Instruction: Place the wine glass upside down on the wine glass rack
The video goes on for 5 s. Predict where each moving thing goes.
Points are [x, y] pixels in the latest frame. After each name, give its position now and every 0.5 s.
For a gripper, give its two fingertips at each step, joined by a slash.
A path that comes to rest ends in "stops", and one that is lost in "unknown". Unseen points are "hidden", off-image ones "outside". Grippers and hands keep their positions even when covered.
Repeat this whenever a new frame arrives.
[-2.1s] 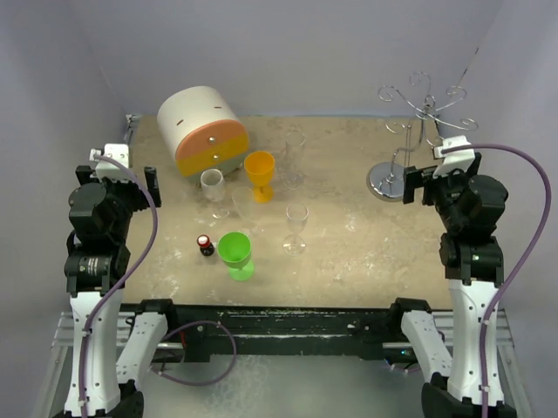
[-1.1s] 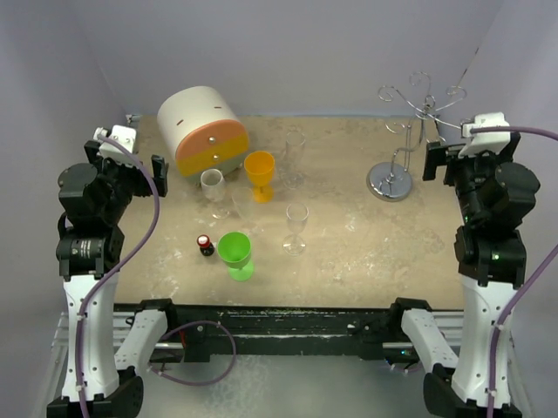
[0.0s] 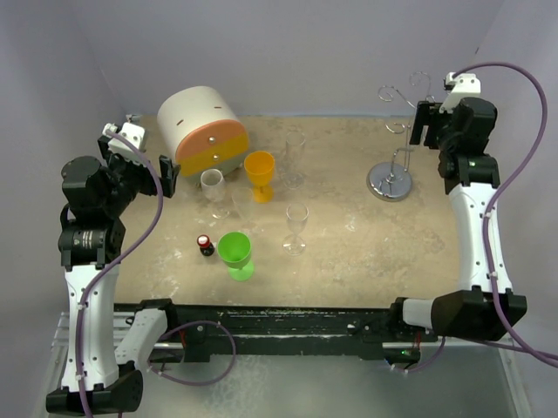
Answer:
chrome wire glass rack: [416, 138] [416, 138] [416, 138] [416, 138] [416, 138] [417, 139] [417, 139] [417, 139] [412, 140] [405, 140] [398, 140]
robot's right gripper: [417, 126]/[449, 127] [419, 130]/[448, 130] [419, 134]/[439, 134] [419, 128]/[444, 128] [422, 130]/[440, 130] [428, 123]/[428, 123] [423, 118]/[440, 116] [424, 104]/[442, 103] [425, 105]/[429, 104] [421, 106]/[424, 106] [398, 109]/[401, 108]

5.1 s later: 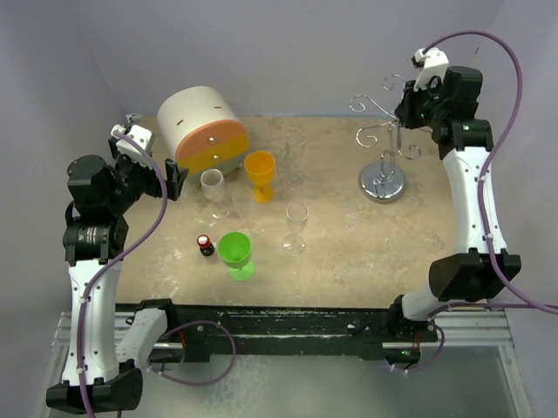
chrome wire glass rack: [397, 140] [390, 146] [385, 151] [377, 155] [373, 157] stops
clear wine glass: [215, 192] [215, 192] [215, 192] [215, 192] [215, 192] [215, 192] [215, 192] [215, 192] [212, 191] [203, 175] [215, 131]
robot's left gripper: [153, 154]/[187, 169] [154, 154]/[187, 169] [156, 156]/[189, 170] [164, 159]/[195, 174] [166, 161]/[196, 175] [181, 160]/[204, 172] [196, 164]/[208, 172] [204, 170]/[210, 174] [206, 175]/[206, 175] [186, 161]/[186, 161] [179, 119]/[179, 119]
robot's right gripper: [397, 110]/[400, 109] [393, 114]/[395, 114] [387, 118]/[390, 118] [382, 122]/[385, 121] [372, 122]/[385, 119] [372, 121]/[400, 112] [386, 121]/[419, 108] [387, 126]/[419, 114] [388, 128]/[420, 117] [396, 129]/[432, 116] [380, 120]/[405, 105]

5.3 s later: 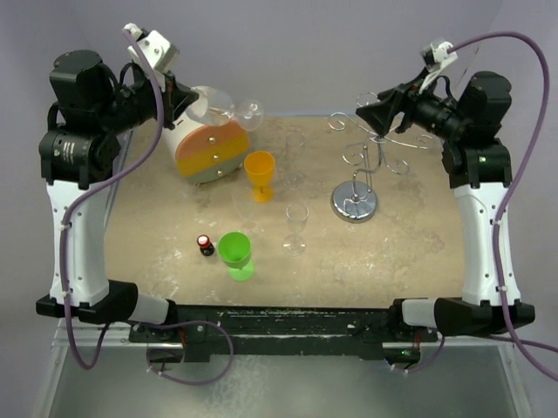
clear wine glass: [222, 108] [245, 85] [255, 80] [258, 83] [260, 87] [263, 89] [269, 89] [293, 80] [328, 65] [340, 81] [342, 100]
robot's left gripper: [198, 92]/[198, 92] [217, 65]/[217, 65] [224, 62]/[224, 62] [230, 69]/[230, 69] [230, 70]/[231, 70] [231, 70]/[232, 70] [233, 74]/[235, 76] [214, 70]/[233, 89] [179, 69]/[214, 97] [178, 76]/[212, 104] [178, 77]/[212, 105]
robot's right gripper: [357, 109]/[377, 95] [304, 107]/[318, 98] [290, 100]/[300, 94] [295, 89]/[299, 88] [294, 92]/[298, 91] [295, 95]/[297, 94] [300, 93]/[300, 93] [332, 81]/[332, 81] [379, 56]/[379, 56] [378, 62]/[378, 62] [375, 77]/[375, 77]

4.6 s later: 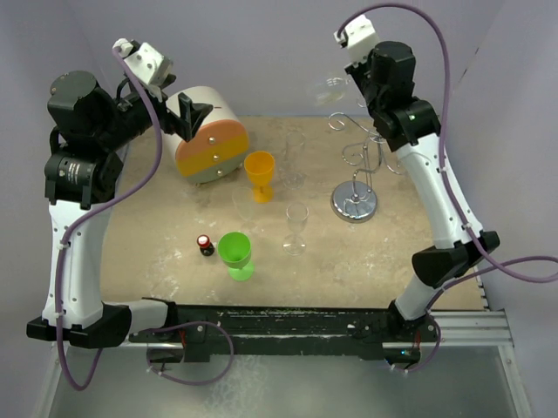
clear wine glass: [340, 86] [342, 102] [344, 115] [354, 122] [360, 121] [367, 119] [364, 121] [360, 124] stops
robot's right gripper: [375, 67]/[375, 67] [374, 81]/[374, 81] [371, 92]/[371, 92] [381, 95]/[381, 95] [387, 87]/[387, 87] [387, 80]/[387, 80] [383, 80]/[383, 80] [374, 86]/[374, 86] [365, 93]/[365, 93] stops

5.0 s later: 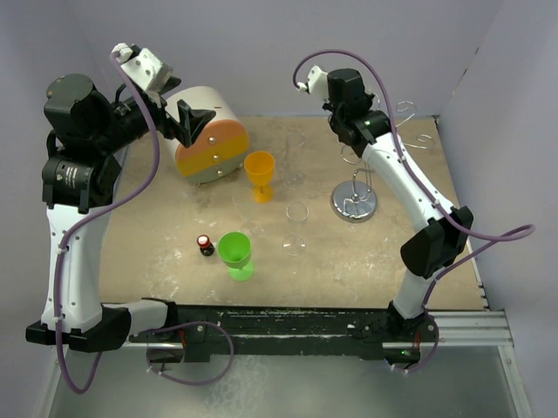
tall clear flute glass: [247, 211] [247, 211] [247, 211] [247, 211] [247, 211] [247, 211] [247, 211] [247, 211] [247, 211] [247, 207] [250, 166]
robot's left gripper: [183, 80]/[215, 110] [183, 80]/[215, 110] [183, 80]/[215, 110] [183, 80]/[215, 111] [186, 87]/[217, 116] [189, 106]/[218, 131] [220, 143]/[237, 164] [238, 174]/[245, 187] [244, 190]/[245, 193] [244, 191]/[244, 191] [238, 151]/[238, 151]
robot's right gripper: [364, 95]/[364, 95] [361, 97]/[362, 96] [360, 100]/[362, 98] [358, 106]/[363, 100] [360, 106]/[366, 99] [356, 111]/[365, 102] [355, 110]/[370, 95] [355, 117]/[376, 98] [364, 116]/[386, 99] [367, 117]/[393, 98] [349, 125]/[372, 103]

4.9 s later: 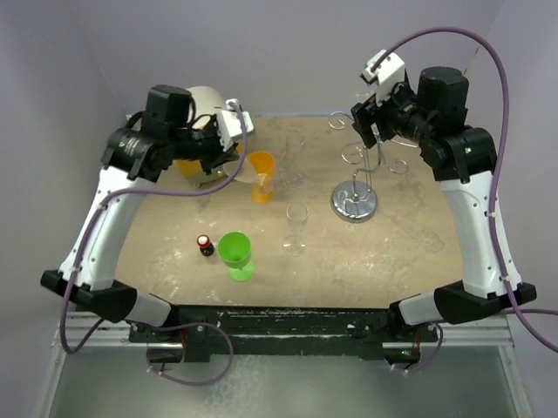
tall clear flute glass: [246, 174] [261, 144] [276, 115] [286, 96] [288, 97] [309, 90] [359, 67] [418, 54] [446, 71] [438, 89] [422, 94]
robot's left gripper: [240, 156]/[240, 156] [243, 104]/[243, 104] [253, 81]/[253, 81] [258, 80]/[258, 80] [260, 81]/[260, 81] [245, 76]/[257, 96] [205, 69]/[230, 98] [199, 77]/[228, 106] [196, 79]/[227, 110] stops
robot's right gripper: [354, 123]/[379, 102] [327, 121]/[345, 103] [321, 110]/[333, 104] [324, 105]/[329, 103] [331, 101]/[331, 101] [356, 92]/[356, 92] [419, 67]/[419, 67] [490, 52]/[490, 52] [493, 61]/[493, 61] [460, 67]/[460, 67] [438, 63]/[438, 63]

